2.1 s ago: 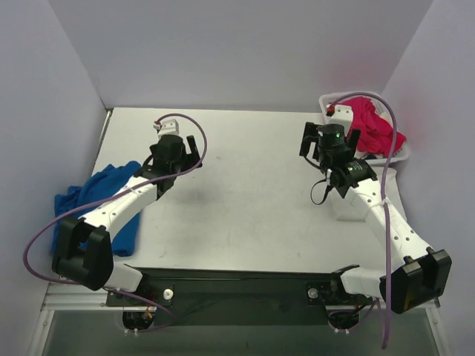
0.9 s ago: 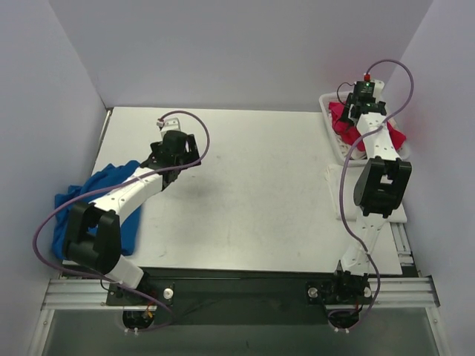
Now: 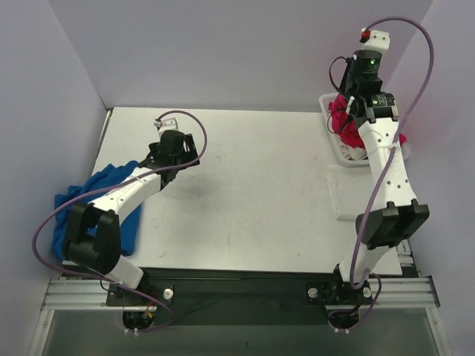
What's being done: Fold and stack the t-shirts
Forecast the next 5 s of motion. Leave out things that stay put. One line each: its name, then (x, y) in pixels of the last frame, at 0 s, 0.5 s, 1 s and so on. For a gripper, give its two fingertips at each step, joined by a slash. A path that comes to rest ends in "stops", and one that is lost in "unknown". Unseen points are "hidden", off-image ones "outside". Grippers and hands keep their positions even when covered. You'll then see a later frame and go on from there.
red t-shirt: (360, 120) (305, 131) (275, 178) (263, 218) (263, 218) (264, 219) (264, 219) (264, 219) (263, 217) (251, 197) (234, 159)
left gripper: (189, 134)/(151, 143) (182, 138)/(146, 149) (172, 142)/(138, 159) (177, 152)/(139, 176) (204, 188)/(177, 187) (232, 223)/(215, 198) (235, 229)/(219, 202) (233, 229)/(220, 208) (221, 222)/(218, 219) (175, 164)/(173, 161) (136, 109)/(132, 107)
right gripper: (341, 92)/(347, 94) (321, 74)/(325, 72) (306, 107)/(311, 104) (269, 152)/(272, 154) (276, 160)/(279, 163) (283, 169)/(287, 171) (284, 169)/(287, 171) (285, 169)/(289, 172) (288, 169)/(292, 171) (305, 159)/(308, 162) (310, 131)/(312, 135)

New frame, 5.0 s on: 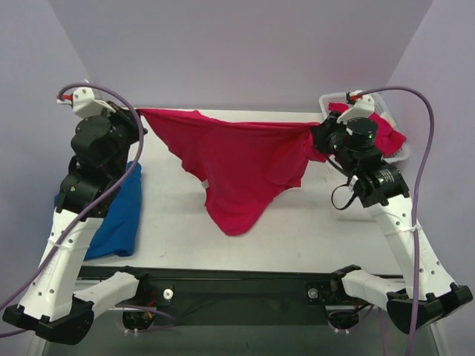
red t-shirt: (237, 160) (202, 153) (205, 185) (205, 197) (200, 197) (197, 197) (192, 194) (184, 190) stops
left gripper: (141, 111)/(137, 109) (99, 96)/(94, 95) (145, 120)/(141, 119) (161, 137)/(157, 135) (157, 139)/(153, 137) (152, 139)/(148, 137) (139, 130)/(135, 128) (129, 122)/(125, 121) (131, 127)/(127, 126) (130, 128)/(126, 127) (125, 129)/(121, 127)
right gripper: (312, 130)/(314, 134) (287, 144)/(289, 147) (269, 162)/(273, 165) (260, 164)/(282, 167) (258, 160)/(277, 163) (258, 160)/(270, 163) (270, 157)/(281, 159) (268, 153)/(285, 156) (233, 169)/(250, 167) (235, 186)/(251, 182) (245, 197)/(250, 196)

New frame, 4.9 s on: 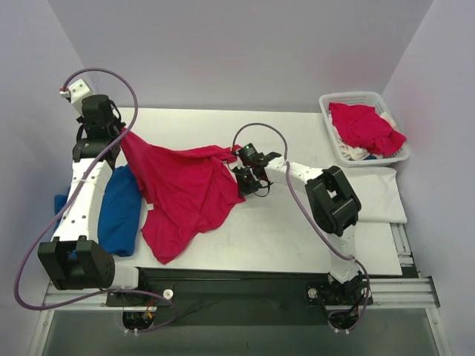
red t-shirt: (181, 189) (195, 192) (208, 192) (197, 194) stops
left gripper: (125, 129)/(121, 128) (124, 127)/(120, 125) (120, 133)/(116, 131) (120, 148)/(117, 148) (131, 158)/(127, 157) (136, 160)/(132, 160) stops
right gripper: (241, 196)/(246, 194) (271, 204)/(276, 205) (302, 219)/(307, 220) (281, 215)/(311, 217) (246, 170)/(273, 173) (230, 156)/(252, 155) (219, 154)/(239, 152) (219, 151)/(239, 150) (217, 149)/(238, 148) (218, 151)/(233, 150) (221, 153)/(228, 153)

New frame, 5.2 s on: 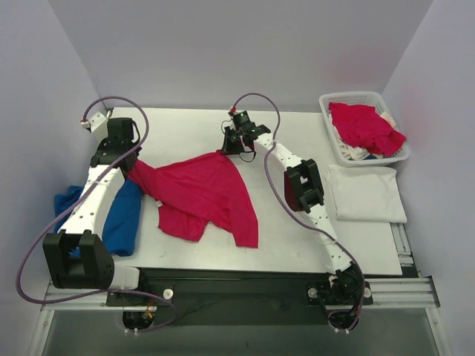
red t-shirt: (197, 194) (208, 188) (225, 150) (216, 170) (216, 173) (219, 165) (214, 148) (212, 194) (225, 207) (235, 201) (239, 188)
left gripper: (137, 160)/(134, 159) (140, 145)/(136, 144) (131, 101)/(128, 99) (45, 109)/(40, 108) (71, 91)/(66, 90) (118, 69)/(115, 66) (68, 76)/(62, 74) (86, 73)/(82, 71) (160, 99)/(157, 97) (187, 101)/(171, 107) (184, 81)/(153, 97)
right gripper: (222, 154)/(226, 154) (251, 140)/(254, 142) (317, 107)/(318, 111) (356, 145)/(359, 146) (344, 140)/(347, 142) (327, 128)/(329, 130) (370, 148)/(374, 149) (354, 141)/(357, 142) (310, 140)/(314, 142) (294, 137)/(314, 134) (294, 126)/(333, 119)

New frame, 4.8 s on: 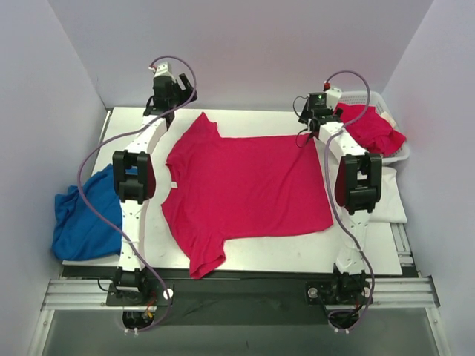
red t-shirt: (239, 188) (239, 188) (239, 188) (238, 186) (231, 172) (229, 163) (229, 163) (229, 163) (229, 163) (229, 165) (229, 172)
left gripper: (183, 74)/(153, 90) (189, 98)/(157, 113) (202, 148)/(173, 160) (195, 148)/(169, 162) (185, 130)/(161, 146) (186, 122)/(165, 138) (166, 95)/(138, 118) (176, 145)/(147, 157) (179, 167)/(154, 180) (172, 170)/(147, 184) (167, 183)/(141, 201)
right gripper: (300, 121)/(338, 114) (289, 135)/(326, 131) (282, 160)/(311, 168) (280, 162)/(304, 170) (275, 147)/(297, 156) (280, 138)/(300, 146) (294, 135)/(323, 145) (289, 172)/(315, 179) (286, 181)/(310, 187) (289, 186)/(312, 193) (294, 194)/(316, 202)

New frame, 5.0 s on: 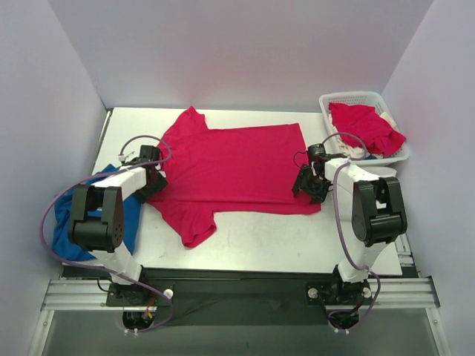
left gripper: (166, 184)/(141, 202) (166, 178)/(142, 199) (182, 201)/(157, 221) (192, 226)/(172, 247) (200, 221)/(179, 247) (194, 220)/(174, 242) (175, 213)/(155, 232) (177, 211)/(157, 226) (179, 208)/(158, 222) (175, 205)/(156, 222) (171, 199)/(154, 217)
right gripper: (294, 194)/(316, 202) (294, 197)/(319, 204) (292, 194)/(320, 201) (290, 201)/(319, 207) (266, 209)/(293, 211) (221, 224)/(240, 218) (213, 234)/(229, 225) (218, 237)/(235, 226) (223, 243)/(241, 233) (210, 262)/(225, 255) (202, 266)/(220, 263)

